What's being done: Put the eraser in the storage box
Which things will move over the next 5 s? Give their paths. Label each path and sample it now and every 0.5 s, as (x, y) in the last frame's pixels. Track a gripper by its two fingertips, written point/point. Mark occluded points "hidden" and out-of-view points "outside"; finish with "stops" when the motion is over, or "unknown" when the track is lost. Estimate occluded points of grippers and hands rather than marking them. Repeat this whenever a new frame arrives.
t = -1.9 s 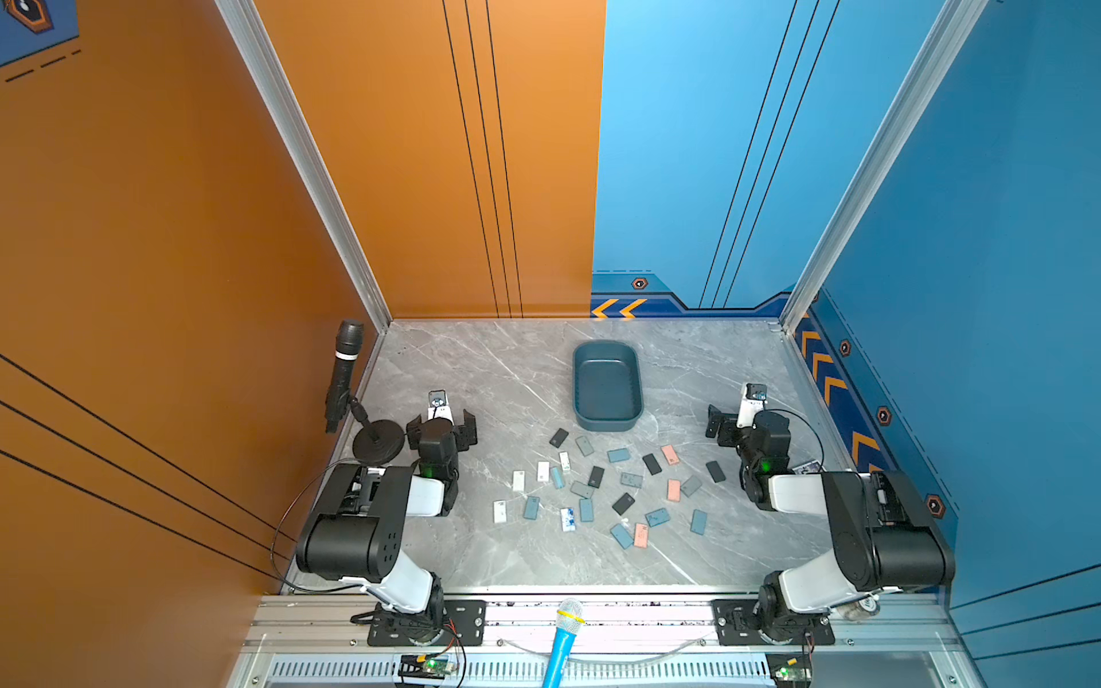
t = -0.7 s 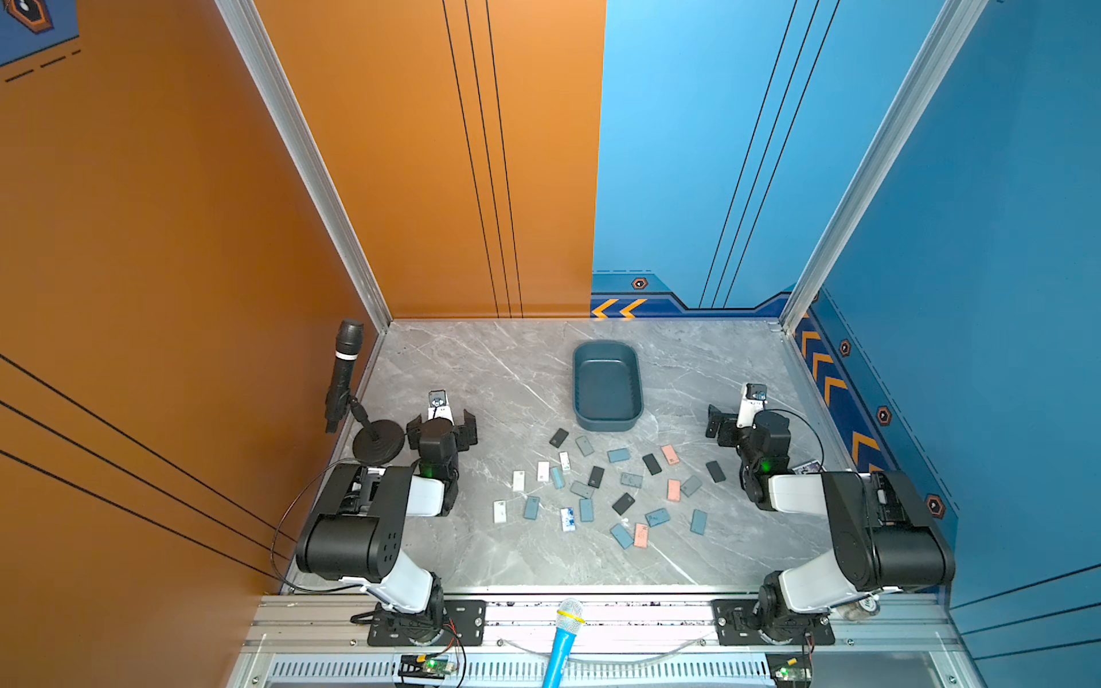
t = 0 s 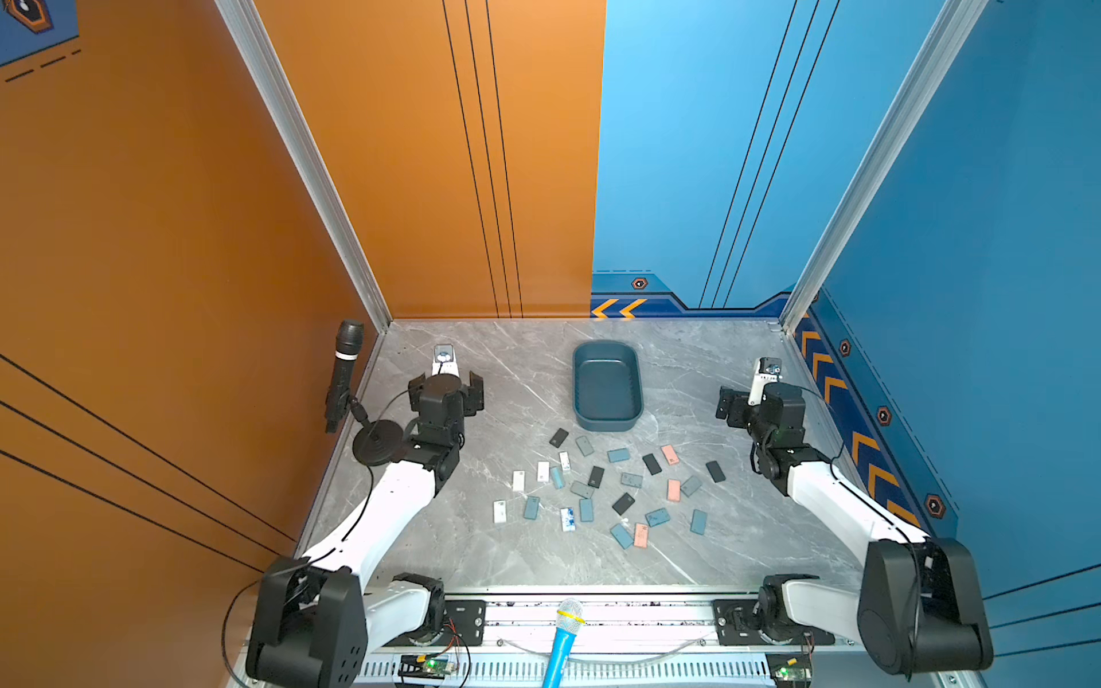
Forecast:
robot's left gripper: (429, 378)/(471, 376) (467, 392)/(506, 398) (483, 410)/(515, 415) (484, 417)/(514, 421) stops
robot's right gripper: (723, 389)/(765, 394) (716, 416)/(754, 422) (710, 456)/(744, 465) (706, 471)/(734, 478) (709, 469)/(735, 475) (707, 470)/(732, 474) (711, 470)/(722, 472) (713, 461)/(721, 463) (682, 403)/(690, 404) (621, 369)/(629, 370) (609, 373)/(617, 374)

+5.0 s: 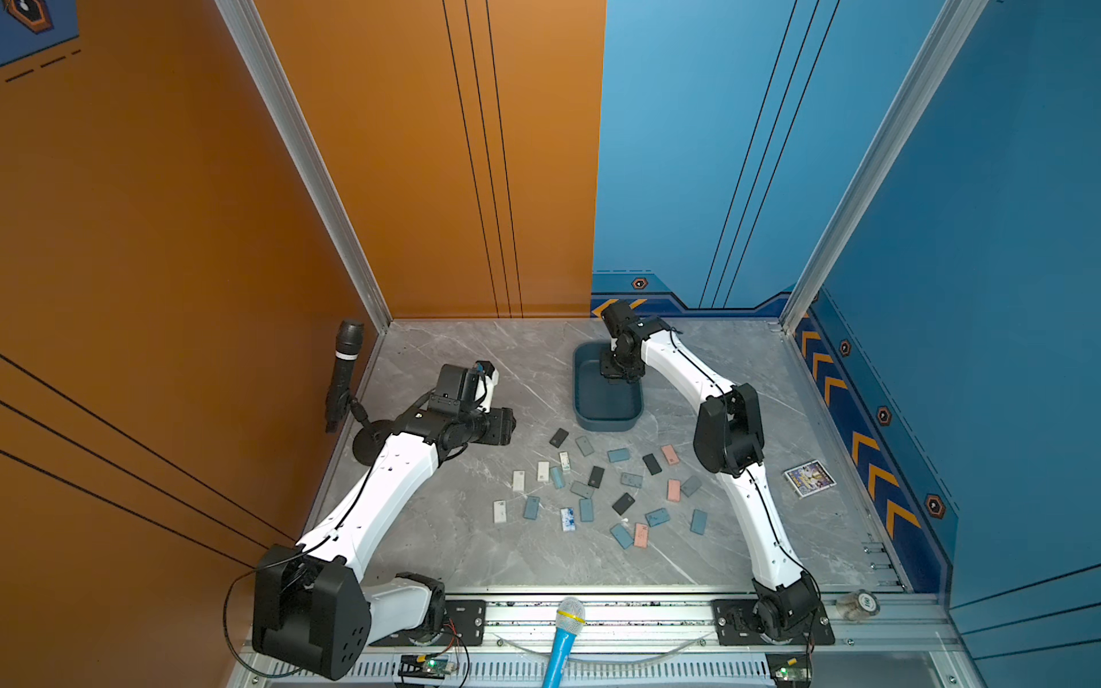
robot's left gripper: (488, 422)/(516, 425) (485, 423)/(512, 425) (484, 423)/(512, 425) (484, 423)/(512, 425) (485, 422)/(512, 425) (488, 457)/(512, 457) (483, 505)/(507, 501) (486, 514)/(512, 508) (491, 521)/(514, 513) (495, 521)/(507, 517) (497, 514)/(506, 512)
robot's right gripper: (609, 373)/(617, 374) (619, 364)/(627, 365) (619, 363)/(627, 364) (614, 363)/(626, 365) (611, 343)/(625, 345) (631, 354)/(647, 353) (657, 390)/(675, 391) (672, 399)/(690, 401) stops

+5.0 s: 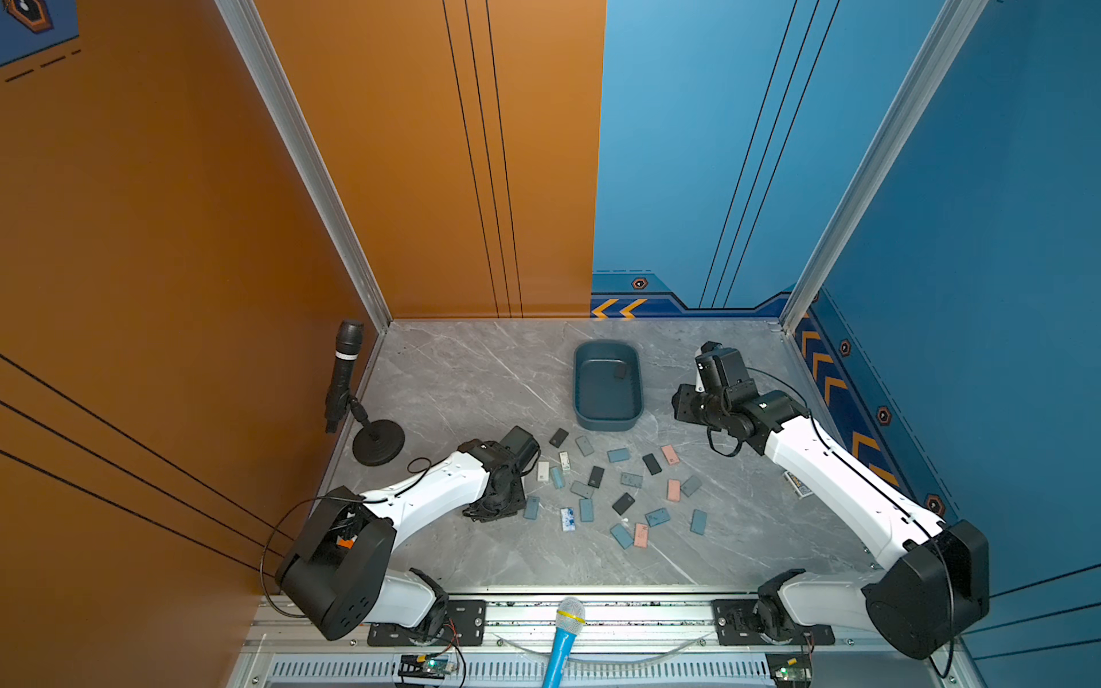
robot's left gripper: (497, 514)/(506, 512) (531, 442)/(539, 441) (578, 388)/(586, 389) (594, 376)/(601, 377) (587, 376)/(594, 376) (589, 373)/(598, 373) (588, 375)/(601, 374) (592, 360)/(604, 360) (596, 369)/(609, 371) (591, 389)/(604, 392) (588, 403)/(602, 405)
robot's right gripper: (674, 400)/(691, 403) (677, 408)/(693, 412) (686, 422)/(702, 427) (694, 435)/(710, 441) (704, 440)/(720, 447) (709, 439)/(725, 447) (709, 439)/(724, 447) (705, 453)/(721, 460) (698, 493)/(715, 501) (695, 509)/(714, 518) (692, 521)/(714, 530)

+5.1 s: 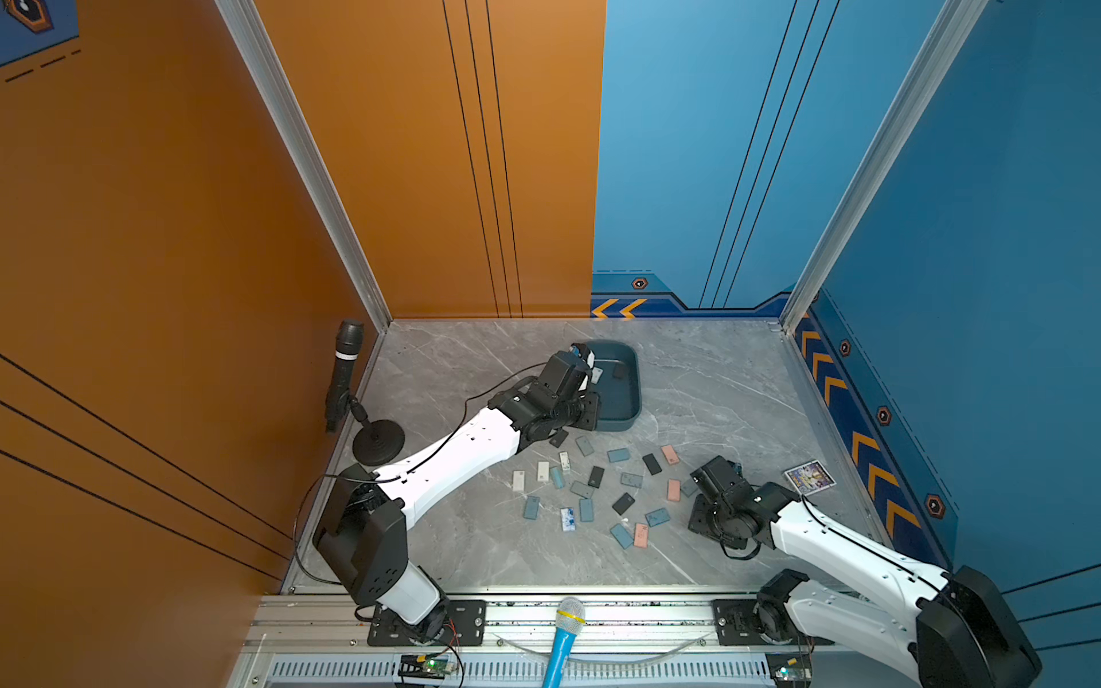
robot's left gripper: (588, 404)/(602, 407) (586, 410)/(599, 412) (582, 410)/(595, 412) (549, 414)/(562, 415) (519, 429)/(533, 428) (511, 434)/(525, 432) (510, 436)/(524, 434) (509, 437)/(523, 435) (507, 437)/(521, 434) (502, 438)/(518, 435) (496, 445)/(518, 440)
robot's right gripper: (692, 521)/(714, 531) (694, 521)/(708, 526) (689, 503)/(701, 507) (661, 432)/(673, 434) (615, 380)/(624, 380) (607, 377)/(616, 377) (606, 375)/(615, 375) (603, 371)/(612, 373) (602, 373)/(612, 374) (601, 372)/(613, 374) (602, 340)/(615, 342)

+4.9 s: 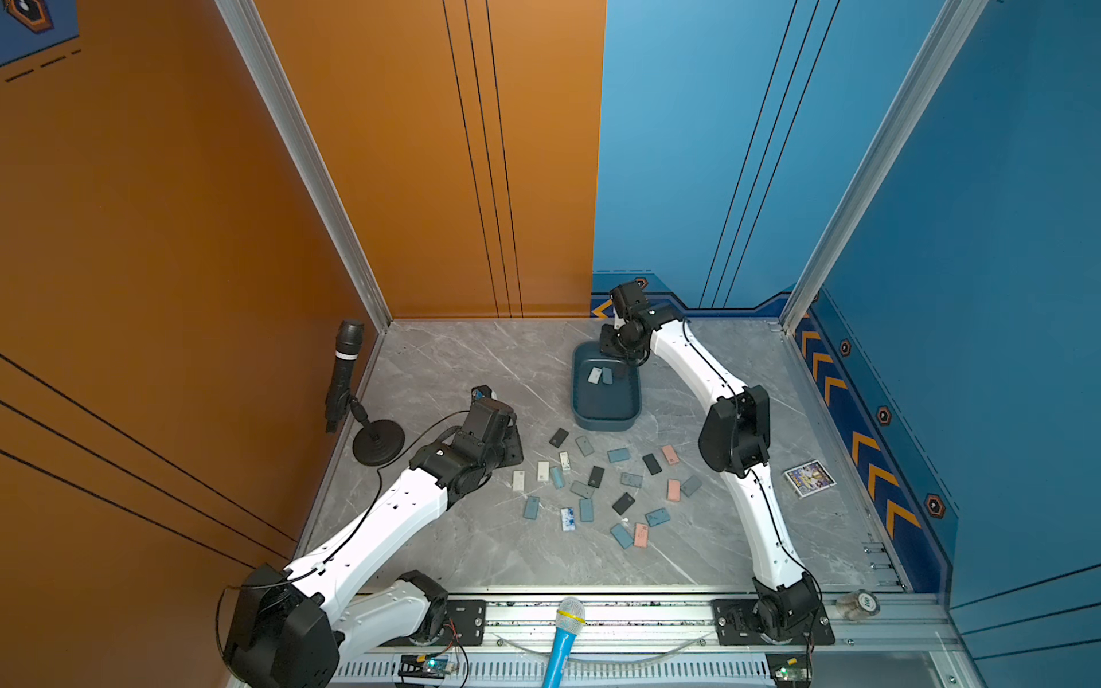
white eraser: (518, 482) (518, 482) (518, 482) (518, 482) hidden hidden hidden hidden hidden hidden (585, 375)
robot's left gripper: (498, 444)/(519, 439) (497, 462)/(521, 457) (502, 475)/(526, 471) (507, 482)/(527, 478) (512, 484)/(524, 482) (514, 481)/(524, 479) (535, 426)/(545, 425) (575, 377)/(584, 377) (588, 371)/(597, 371) stops
robot's right gripper: (601, 350)/(614, 352) (608, 348)/(623, 349) (628, 382)/(643, 383) (647, 393)/(664, 396) (656, 393)/(673, 396) (657, 393)/(674, 396) (656, 390)/(672, 394) (660, 407)/(677, 411) (672, 410)/(689, 415) stops

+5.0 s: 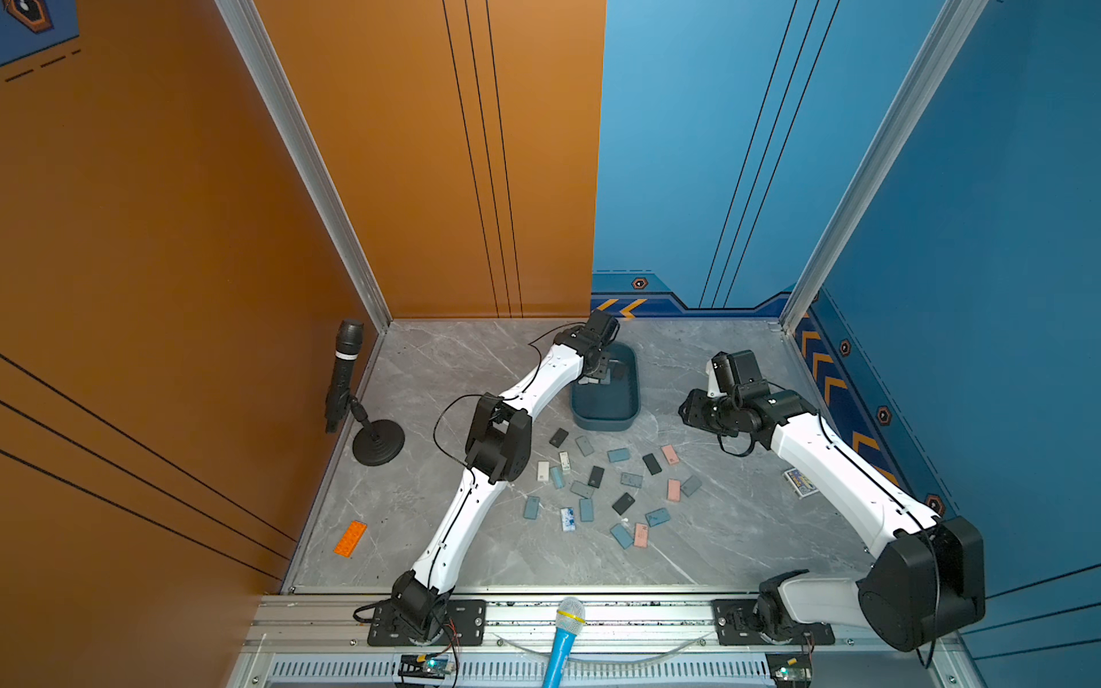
robot's left gripper: (584, 365)/(595, 368) (590, 365)/(603, 368) (603, 337)/(617, 340) (606, 370)/(621, 374) (582, 399)/(597, 403) (567, 421)/(582, 425) (564, 425)/(579, 428) stops
robot's right gripper: (680, 411)/(697, 416) (680, 411)/(697, 416) (687, 421)/(704, 427) (681, 438)/(699, 444) (673, 463)/(694, 469) (681, 477)/(705, 485) (680, 470)/(704, 483) (680, 473)/(703, 486) (681, 477)/(702, 490) (688, 481)/(702, 490) (692, 486)/(703, 492)

